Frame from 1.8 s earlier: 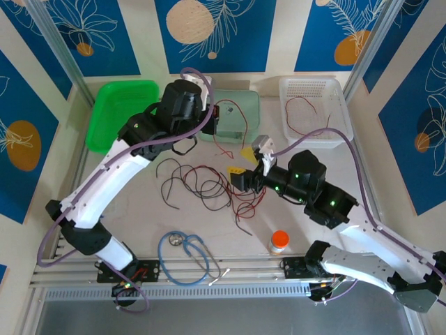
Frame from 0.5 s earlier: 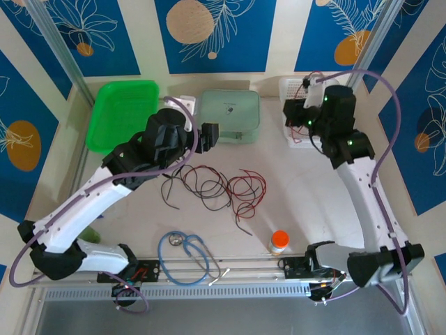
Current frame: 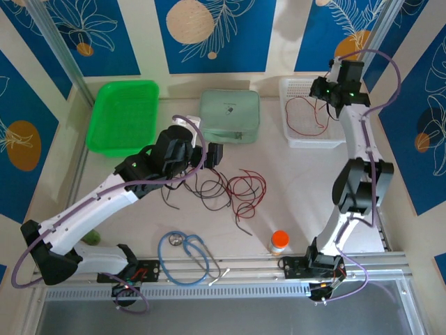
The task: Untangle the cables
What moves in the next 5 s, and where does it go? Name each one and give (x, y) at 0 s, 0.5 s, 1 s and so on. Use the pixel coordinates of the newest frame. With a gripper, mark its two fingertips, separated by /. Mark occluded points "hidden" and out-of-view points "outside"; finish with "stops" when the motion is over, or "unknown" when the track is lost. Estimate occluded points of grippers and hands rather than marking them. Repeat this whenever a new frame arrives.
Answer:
red cable: (318, 114) (314, 119) (310, 125) stops
red cable: (231, 191) (231, 191) (231, 191) (231, 191) (231, 191) (231, 191) (231, 191) (231, 191) (229, 178) (226, 166) (226, 166)
red cable: (247, 188) (247, 188) (247, 188) (247, 188) (247, 188) (247, 188) (247, 188) (247, 188) (246, 179) (245, 170) (245, 170)
black cable: (224, 198) (224, 198) (224, 198) (224, 198) (224, 198) (224, 198) (224, 198) (223, 198) (216, 186) (208, 174) (211, 173)
black cable: (185, 177) (185, 177) (185, 177) (185, 177) (185, 177) (185, 177) (185, 177) (185, 177) (193, 173) (201, 170) (203, 170)
black cable: (212, 191) (212, 191) (212, 191) (212, 191) (212, 191) (212, 191) (212, 191) (212, 191) (213, 185) (213, 178) (213, 178)
robot's left gripper: (189, 139)/(217, 145) (187, 139)/(215, 144) (189, 145)/(214, 149) (201, 160)/(220, 163) (211, 177)/(223, 178) (212, 192)/(221, 194) (213, 190)/(219, 192) (217, 186)/(217, 186) (223, 145)/(223, 146) (225, 153)/(225, 153) (225, 151)/(225, 151)
robot's right gripper: (315, 86)/(316, 86) (305, 110)/(305, 111) (300, 113)/(311, 118) (292, 108)/(304, 111) (280, 139)/(289, 140) (278, 150)/(286, 151) (280, 152)/(288, 153) (282, 154)/(290, 155) (256, 170)/(263, 170) (229, 161)/(240, 155) (218, 154)/(226, 151)

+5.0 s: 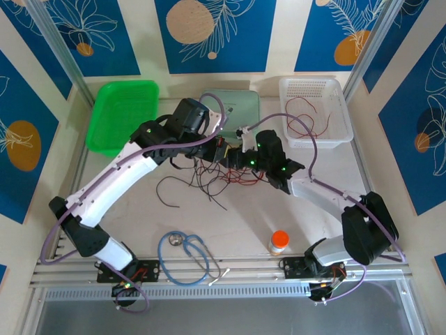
red cable: (226, 166) (226, 166) (226, 166) (226, 166) (226, 166) (229, 171) (232, 176) (237, 180) (240, 185) stops
black cable: (211, 173) (211, 174) (211, 173) (212, 173) (212, 173) (214, 168) (216, 164) (218, 146) (197, 127) (167, 120) (140, 112)
black cable: (213, 178) (213, 178) (213, 178) (213, 178) (213, 178) (216, 180) (218, 182) (220, 186) (221, 189) stops
robot's left gripper: (225, 151)/(225, 151) (225, 149)/(225, 149) (226, 148)/(227, 148) (227, 147)/(227, 147) (227, 147)/(227, 147) (229, 147)/(229, 147) (229, 145)/(229, 145) (218, 124)/(219, 124) (197, 108)/(197, 108) (174, 84)/(174, 84) (127, 52)/(128, 52)
robot's right gripper: (218, 154)/(226, 151) (240, 159)/(250, 155) (219, 157)/(229, 153) (232, 156)/(245, 147) (233, 155)/(240, 144) (222, 152)/(228, 143) (221, 150)/(222, 149) (232, 158)/(233, 158) (239, 172)/(239, 172) (243, 187)/(244, 187) (238, 188)/(259, 189)

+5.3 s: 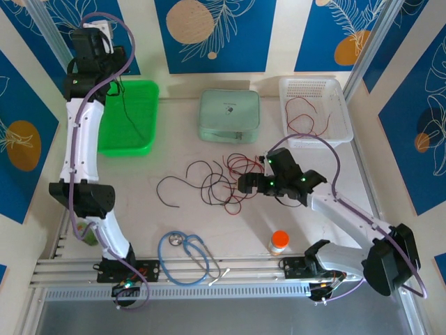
black cable: (126, 105) (126, 119) (127, 126) (128, 133) stops
robot's left gripper: (116, 53)/(117, 53) (127, 89)/(127, 89) (135, 126)/(141, 124) (126, 103)/(143, 97) (176, 163)/(190, 162) (212, 189)/(222, 188) (210, 180)/(219, 181) (208, 180)/(215, 181) (206, 178)/(213, 179) (206, 173)/(212, 174) (206, 169)/(212, 169)
robot's right gripper: (242, 185)/(264, 187) (244, 189)/(266, 191) (244, 187)/(266, 190) (243, 178)/(263, 180) (237, 176)/(249, 176) (241, 182)/(250, 182) (246, 186)/(254, 186) stops

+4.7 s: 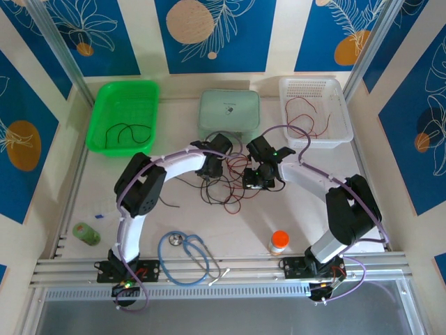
red cable: (240, 186) (240, 186) (240, 186) (240, 186) (240, 186) (240, 186) (240, 186) (242, 187) (243, 189) (245, 171) (247, 148)
black cable: (208, 174) (208, 174) (208, 174) (207, 153) (186, 142) (159, 134) (133, 126) (124, 126) (121, 127) stops
black cable: (221, 191) (221, 191) (221, 191) (221, 191) (221, 191) (221, 191) (221, 191) (222, 191) (223, 192) (229, 191) (236, 189)
robot's left gripper: (206, 172)/(211, 172) (207, 170)/(211, 170) (207, 169)/(207, 169) (208, 122)/(209, 122) (172, 91)/(172, 91) (120, 84)/(121, 84) (124, 99)/(125, 99) (127, 110)/(143, 108) (114, 86)/(136, 83) (138, 126)/(157, 122) (221, 159)/(235, 172)
robot's right gripper: (248, 187)/(254, 187) (248, 187)/(254, 187) (248, 186)/(254, 187) (234, 187)/(245, 186) (235, 181)/(249, 180) (247, 184)/(261, 185) (254, 188)/(267, 189) (255, 190)/(265, 191) (263, 191)/(264, 191) (263, 156)/(263, 156) (266, 134)/(266, 134)

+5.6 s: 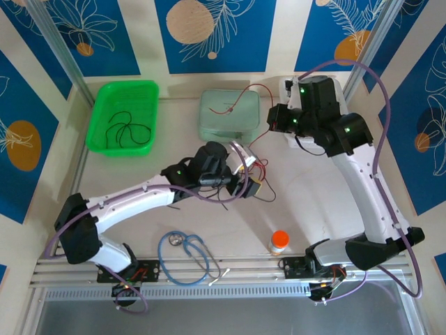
red cable: (249, 120) (255, 105) (271, 90) (280, 88) (305, 84) (326, 83) (319, 87) (314, 97) (309, 113) stops
black cable: (244, 186) (249, 187) (250, 185) (253, 180) (244, 177) (232, 170) (220, 163) (210, 158) (201, 150) (187, 130) (163, 103)
robot's left gripper: (248, 167)/(260, 183) (241, 173)/(255, 191) (246, 175)/(258, 188) (253, 163)/(255, 164) (231, 166)/(231, 166) (220, 162)/(220, 162) (209, 151)/(209, 151) (195, 144)/(195, 145) (181, 140)/(181, 140) (166, 120)/(166, 120) (142, 93)/(142, 93)
robot's right gripper: (272, 116)/(272, 116) (275, 103)/(275, 103) (297, 83)/(297, 83) (305, 84)/(305, 84) (334, 82)/(334, 82) (359, 70)/(359, 70) (338, 73)/(338, 73) (334, 84)/(334, 84) (322, 115)/(322, 115) (312, 113)/(330, 118) (298, 112)/(320, 116)

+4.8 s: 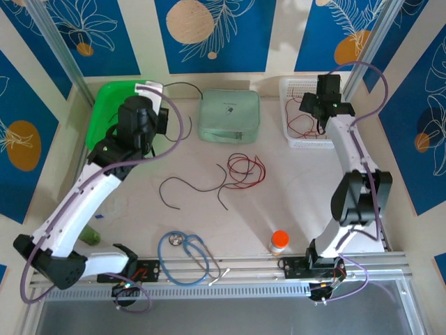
black cable: (176, 111) (145, 91) (127, 107) (128, 114) (129, 122) (130, 128) stops
black cable: (191, 187) (191, 187) (191, 187) (191, 187) (191, 187) (191, 187) (191, 187) (191, 187) (191, 187) (189, 187) (182, 184)
robot's left gripper: (153, 103)/(153, 103) (124, 85)/(125, 85) (108, 96)/(108, 96) (114, 114)/(115, 114) (119, 122)/(121, 121) (116, 120)/(125, 117) (138, 129)/(154, 127) (185, 180)/(196, 180) (213, 196)/(221, 197) (214, 192)/(214, 192) (191, 188)/(191, 188)
robot's right gripper: (310, 104)/(330, 109) (285, 125)/(306, 128) (255, 154)/(274, 153) (246, 164)/(265, 163) (245, 176)/(264, 178) (242, 182)/(255, 184) (238, 176)/(248, 177) (234, 168)/(243, 167) (229, 170)/(239, 168) (238, 177)/(238, 177) (241, 163)/(241, 163)

